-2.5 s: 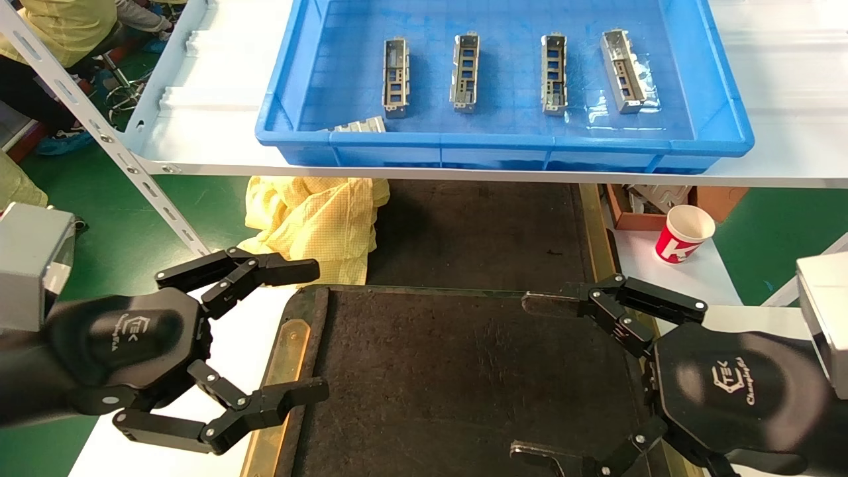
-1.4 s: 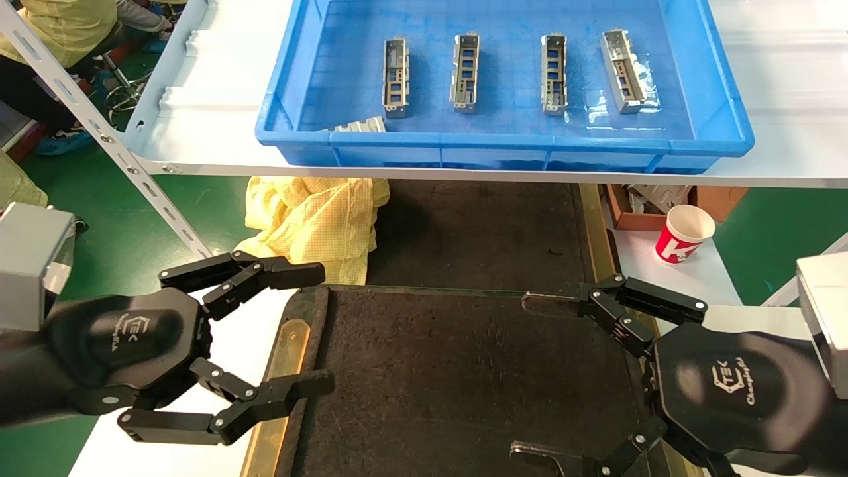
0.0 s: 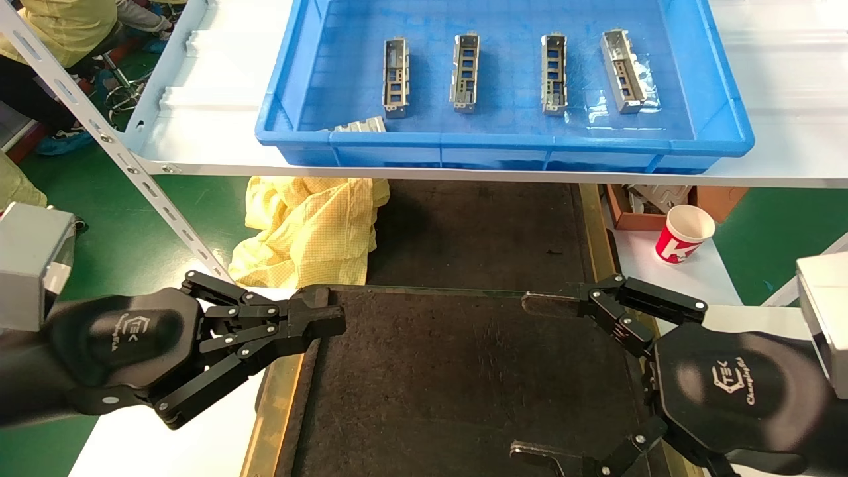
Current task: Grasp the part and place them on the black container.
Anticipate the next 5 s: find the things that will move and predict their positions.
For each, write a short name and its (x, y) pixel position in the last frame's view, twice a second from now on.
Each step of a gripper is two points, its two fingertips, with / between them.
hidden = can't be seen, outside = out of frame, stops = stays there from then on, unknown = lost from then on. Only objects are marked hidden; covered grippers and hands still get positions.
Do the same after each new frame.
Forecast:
gray metal slotted part: (623, 70) (623, 70) (623, 70) (623, 70) (623, 70) (623, 70) (622, 71) (617, 75) (602, 30) (571, 75) (536, 145)
left gripper: (343, 315)/(344, 325) (343, 315)/(344, 325) (343, 311)/(345, 329) (339, 294)/(344, 349) (330, 284)/(337, 365) (321, 274)/(330, 382) (318, 270)/(327, 388) stops
right gripper: (523, 302)/(511, 450) (541, 170)/(522, 288) (570, 0)/(547, 51) (614, 3)/(569, 33) (623, 18)/(573, 47) (631, 33)/(577, 61) (630, 45)/(586, 68) (614, 51)/(589, 67) (591, 10)/(572, 20) (558, 56)/(544, 72) (524, 127)/(516, 152)

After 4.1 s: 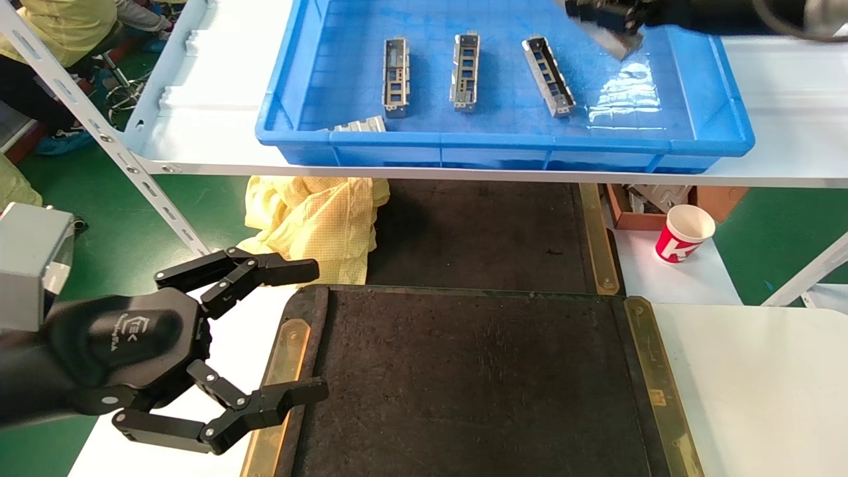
gray metal slotted part: (599, 19) (564, 89) (529, 159) (497, 260) (428, 304) (388, 333) (376, 339) (373, 332) (368, 332) stops
right gripper: (586, 0)/(567, 8) (551, 70)/(539, 88) (517, 141)/(510, 168) (482, 242)/(478, 274) (414, 289)/(411, 317) (377, 319)/(373, 345) (367, 325)/(362, 350) (365, 320)/(359, 344) (361, 319)/(355, 344) (357, 318)/(351, 345) (356, 315)/(349, 348)

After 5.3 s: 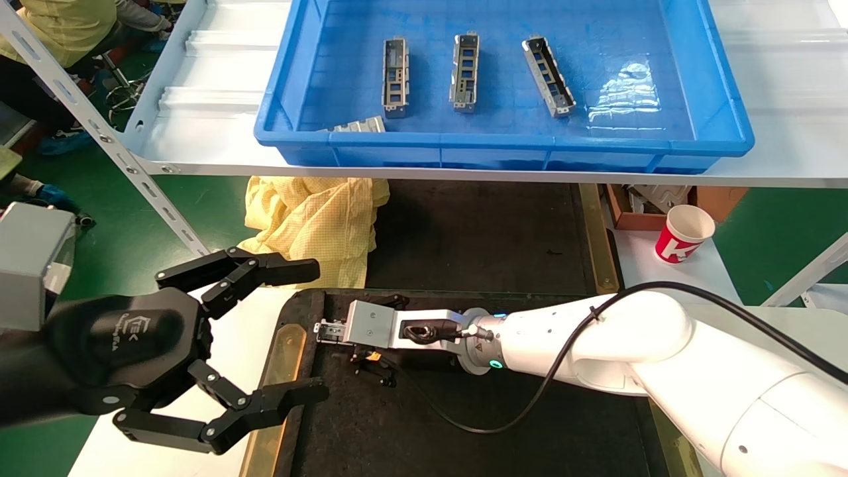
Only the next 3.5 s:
right gripper: (355, 314)/(347, 350) (360, 297)/(344, 348) (368, 274)/(356, 347) (380, 270)/(360, 343) (414, 263)/(390, 347) (448, 256)/(419, 350) (503, 289)/(487, 424) (527, 306)/(516, 459)

